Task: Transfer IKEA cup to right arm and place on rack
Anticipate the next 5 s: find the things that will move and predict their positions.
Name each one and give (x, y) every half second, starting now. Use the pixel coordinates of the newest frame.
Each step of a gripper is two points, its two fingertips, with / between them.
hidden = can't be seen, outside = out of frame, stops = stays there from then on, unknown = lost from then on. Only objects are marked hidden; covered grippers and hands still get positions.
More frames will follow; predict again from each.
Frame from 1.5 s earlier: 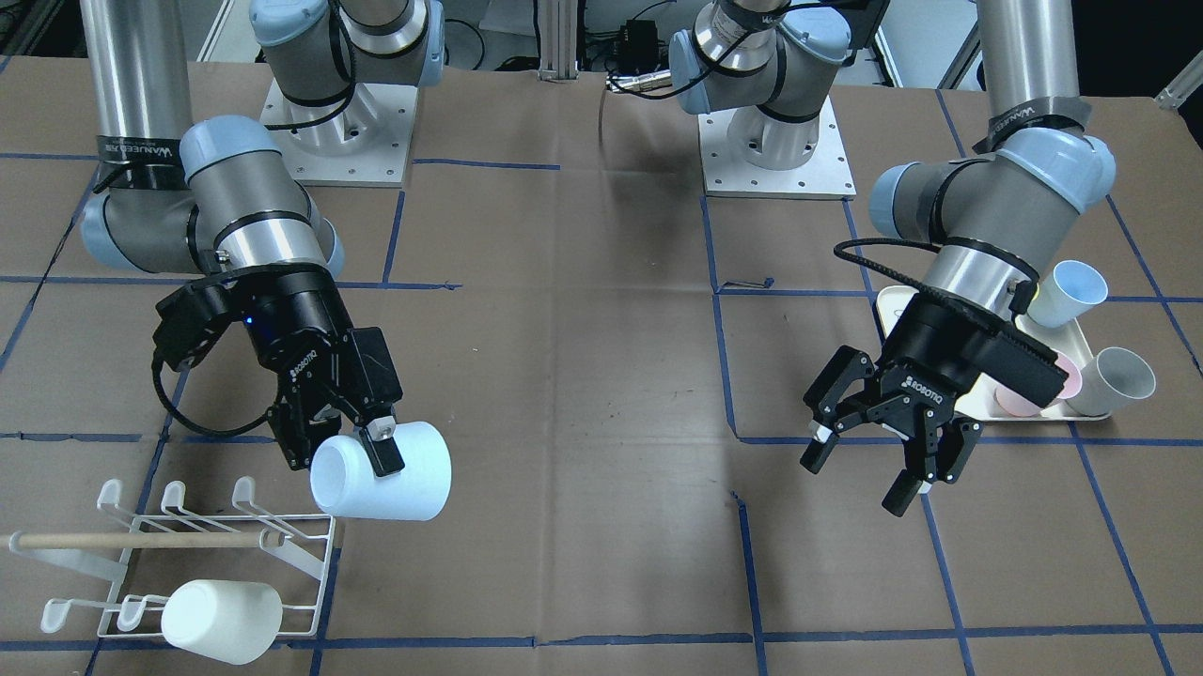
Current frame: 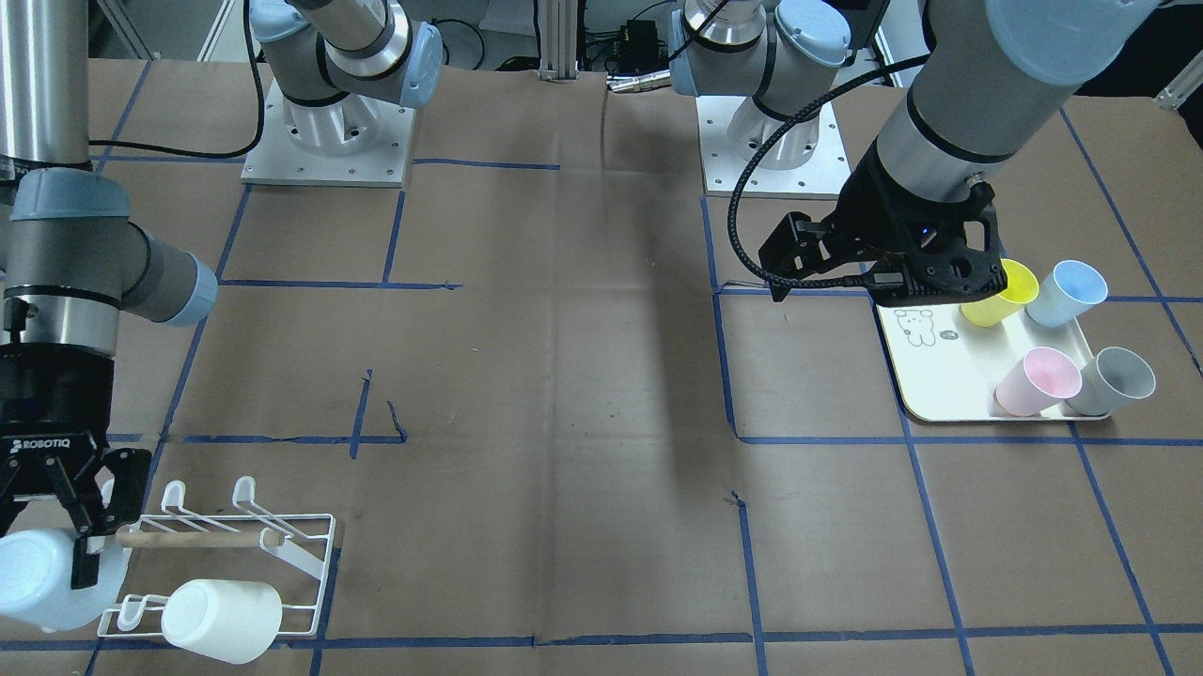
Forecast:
pale blue plastic cup: (54, 578) (36, 607) (17, 636) (36, 633) (52, 632) (67, 630) (83, 629) stops
robot's left gripper: (866, 288)/(780, 294) (885, 304)/(797, 313) (887, 305)/(798, 314) (887, 306)/(798, 314) (886, 305)/(798, 314) (886, 304)/(797, 313) (886, 305)/(797, 313) (886, 305)/(797, 314) (885, 305)/(796, 313) (883, 303)/(794, 311) (874, 283)/(788, 291)
robot's right gripper: (83, 582)/outside (26, 637)/outside (22, 661)/outside (54, 647)/outside (65, 639)/outside (81, 629)/outside (71, 604)/outside (72, 527)/outside (195, 422)/(92, 424) (301, 295)/(210, 296) (336, 167)/(246, 169)

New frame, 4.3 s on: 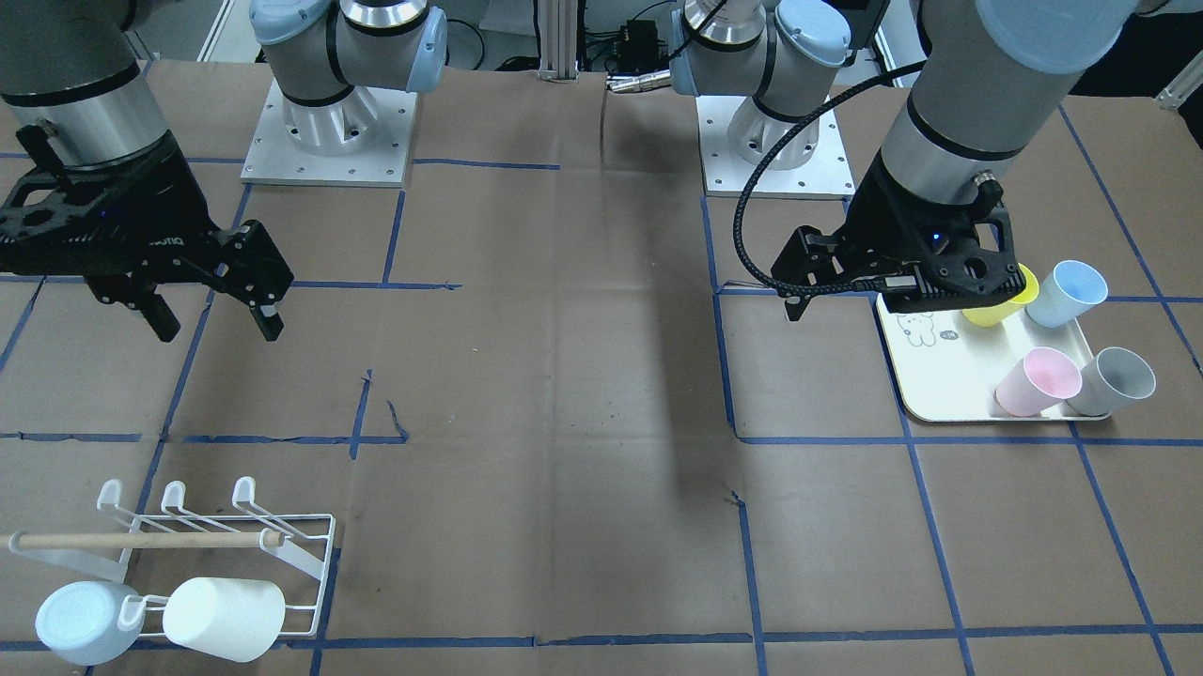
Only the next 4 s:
robot's left gripper: (884, 305)/(796, 313) (877, 291)/(790, 299) (872, 279)/(786, 286) (873, 284)/(787, 292) stops
robot's right gripper: (275, 337)/(180, 338) (333, 200)/(244, 203) (344, 136)/(255, 132) (394, 157)/(308, 155) (392, 178)/(305, 176) (372, 197)/(282, 194) stops

